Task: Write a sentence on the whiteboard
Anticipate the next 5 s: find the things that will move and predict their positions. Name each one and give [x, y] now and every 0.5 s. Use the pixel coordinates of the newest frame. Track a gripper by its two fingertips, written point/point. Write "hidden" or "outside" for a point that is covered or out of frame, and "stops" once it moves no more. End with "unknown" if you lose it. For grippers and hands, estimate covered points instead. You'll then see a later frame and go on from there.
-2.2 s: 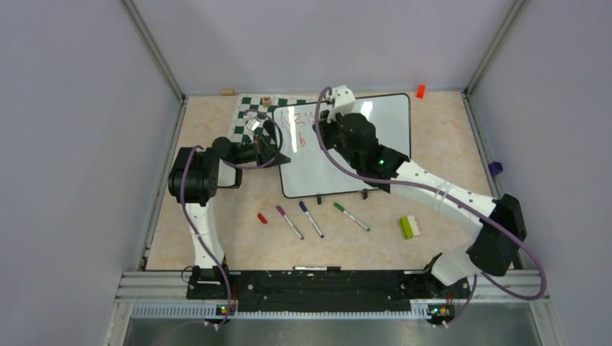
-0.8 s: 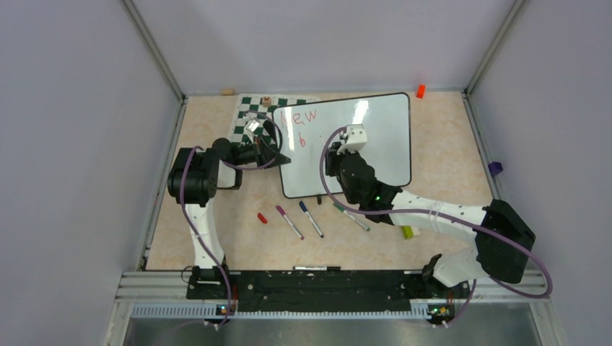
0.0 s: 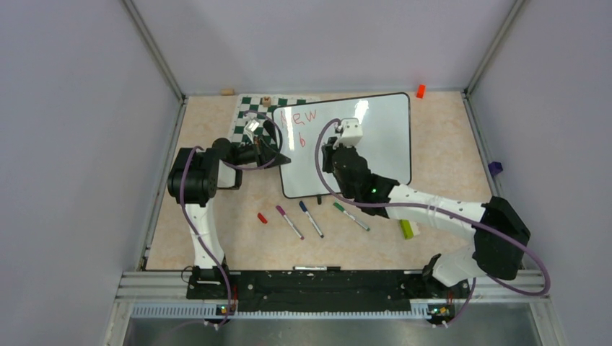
red marker: [325, 147] [321, 142] [320, 142] [318, 141] stops
robot's right gripper: [325, 146]/[327, 146] [329, 138]/[332, 139] [321, 144]/[324, 143] [313, 147]/[316, 147] [312, 148]/[314, 148] [312, 148]/[314, 147] [314, 146]/[316, 146] [315, 145]/[317, 145] [313, 143]/[315, 143] [312, 144]/[314, 144] [313, 149]/[315, 149]

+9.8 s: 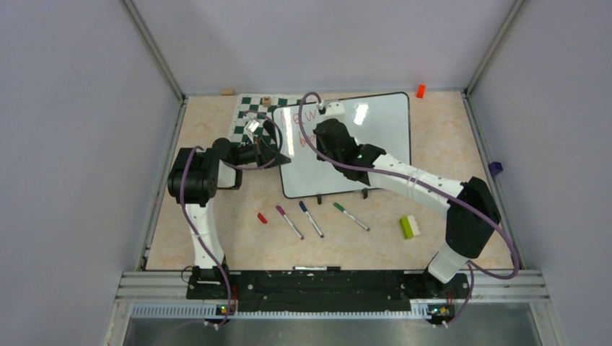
robot's right gripper: [320, 143]/[322, 143] [322, 151]/[324, 151] [320, 155]/[322, 155] [317, 155]/[320, 155] [320, 146]/[323, 145] [323, 144]/[326, 143] [327, 139]/[329, 139] [325, 140]/[327, 140] [322, 137]/[325, 136] stops

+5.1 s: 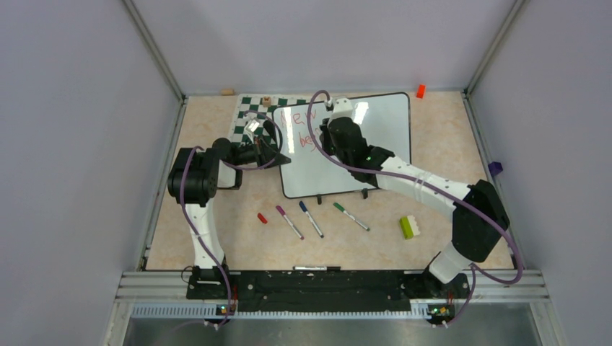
robot's right gripper: [323, 136]/[325, 135] [323, 136]/[325, 136] [326, 142]/[328, 142] [326, 146]/[328, 146] [324, 142]/[327, 142] [325, 145]/[328, 144] [327, 149]/[329, 148] [330, 145]/[332, 145] [329, 140]/[331, 139] [328, 144]/[330, 144] [331, 147]/[333, 146]

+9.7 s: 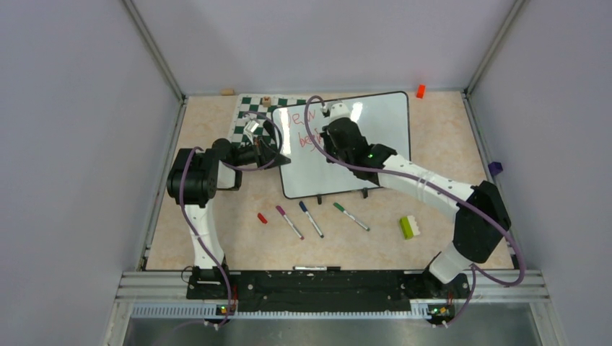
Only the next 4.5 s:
red marker: [322, 139] [321, 134] [323, 136] [325, 138] [332, 135] stops
robot's right gripper: [327, 146]/[329, 145] [327, 141]/[329, 140] [330, 142]/[332, 141] [332, 148]/[335, 147] [336, 144]/[338, 144] [336, 138]/[338, 137] [335, 138]/[337, 138] stops

